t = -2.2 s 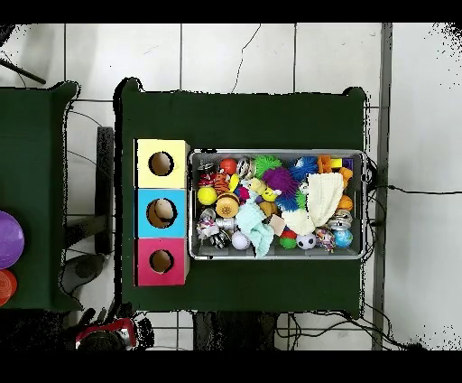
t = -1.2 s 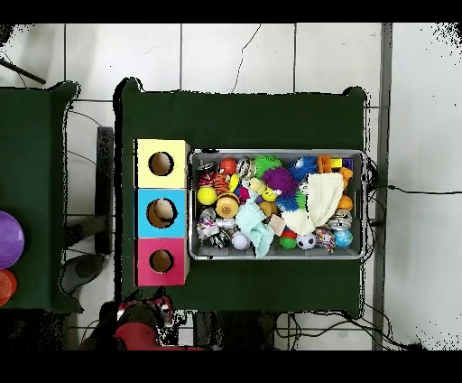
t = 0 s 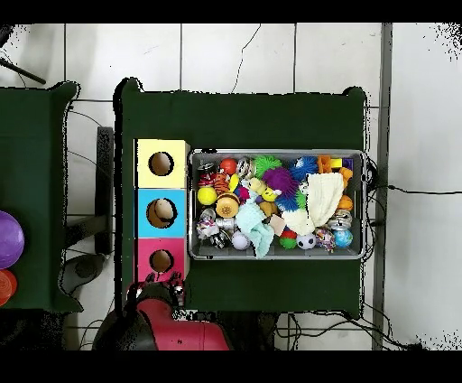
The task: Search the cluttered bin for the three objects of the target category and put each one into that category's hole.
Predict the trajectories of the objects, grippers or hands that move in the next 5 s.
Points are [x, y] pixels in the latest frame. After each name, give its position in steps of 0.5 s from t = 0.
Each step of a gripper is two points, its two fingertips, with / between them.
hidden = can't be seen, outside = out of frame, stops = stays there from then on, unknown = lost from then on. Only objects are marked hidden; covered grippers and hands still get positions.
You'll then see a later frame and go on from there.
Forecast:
gripper: [159, 273]/[176, 271] [160, 274]/[176, 273] [175, 268]/[191, 266] [184, 260]/[200, 258] [193, 247]/[209, 246] [208, 229]/[224, 229] [230, 220]/[246, 219] [245, 213]/[260, 211] [243, 207]/[257, 204] [220, 197]/[234, 192] [216, 186]/[230, 182]

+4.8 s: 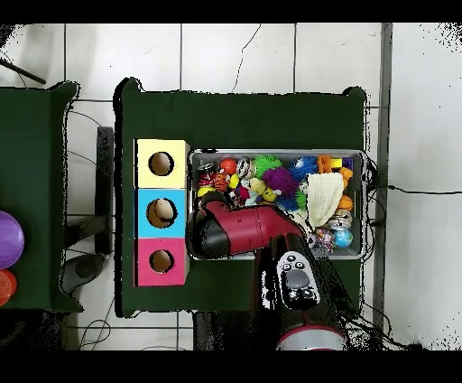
gripper: [214, 191]/[228, 186] [221, 184]/[234, 180] [227, 181]/[241, 177] [224, 176]/[237, 172] [217, 176]/[229, 172] [222, 176]/[235, 172] [228, 174]/[241, 170] [226, 176]/[238, 173] [228, 177]/[241, 174] [231, 176]/[236, 175] [232, 176]/[232, 176]

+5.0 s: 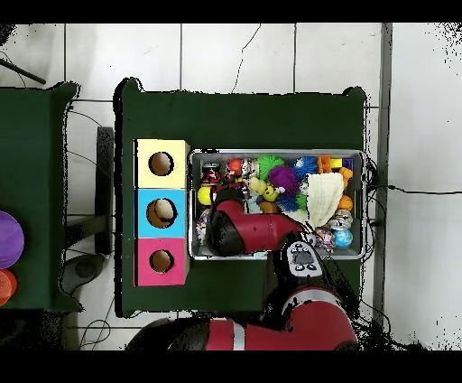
orange striped plush tiger: [227, 183] [224, 194] [220, 200] [209, 203] [198, 212] [190, 221] [175, 238] [168, 249] [165, 254] stops
gripper: [231, 176]/[231, 176] [228, 191]/[229, 191] [225, 195]/[225, 195] [207, 198]/[207, 198] [199, 206]/[200, 206] [188, 216]/[188, 216] [172, 232]/[172, 232] [170, 241]/[170, 241] [166, 249]/[167, 249] stops

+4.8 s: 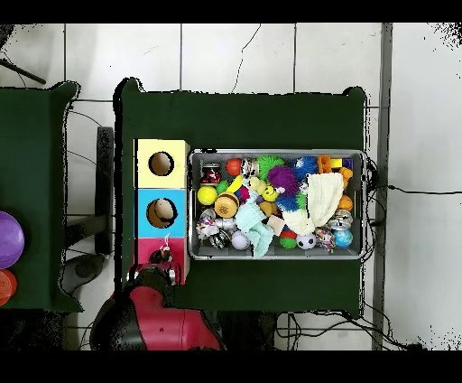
gripper: [166, 251]/[166, 251] [165, 251]/[165, 251] [165, 251]/[165, 251] [165, 252]/[165, 252] [166, 251]/[166, 251] [166, 250]/[166, 250] [166, 250]/[167, 250] [161, 249]/[176, 248] [164, 249]/[179, 248] [159, 248]/[175, 248] [151, 250]/[168, 250]

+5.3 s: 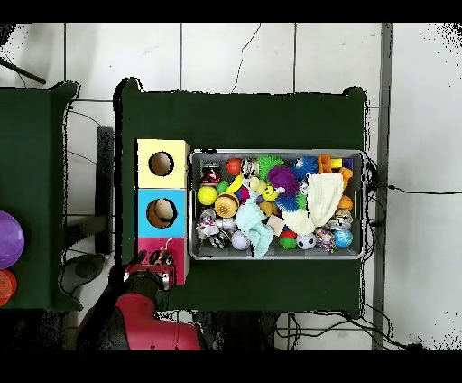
gripper: [151, 250]/[167, 250] [166, 236]/[182, 237] [169, 234]/[184, 234] [162, 240]/[177, 240] [162, 243]/[177, 243] [163, 254]/[178, 254] [157, 257]/[172, 256] stops

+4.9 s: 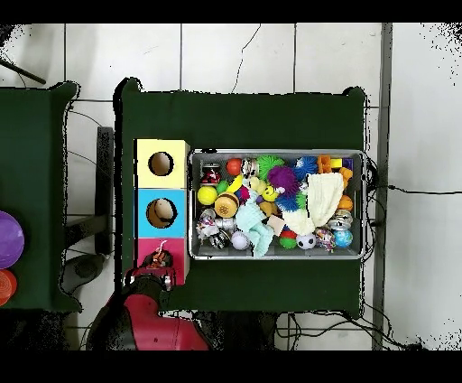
gripper: [154, 255]/[169, 254] [155, 254]/[170, 254] [153, 257]/[168, 257] [152, 259]/[168, 259] [157, 259]/[163, 259] [161, 258]/[161, 258] [174, 252]/[174, 252] [176, 247]/[176, 247] [168, 250]/[168, 250] [156, 250]/[156, 250] [155, 250]/[155, 250]

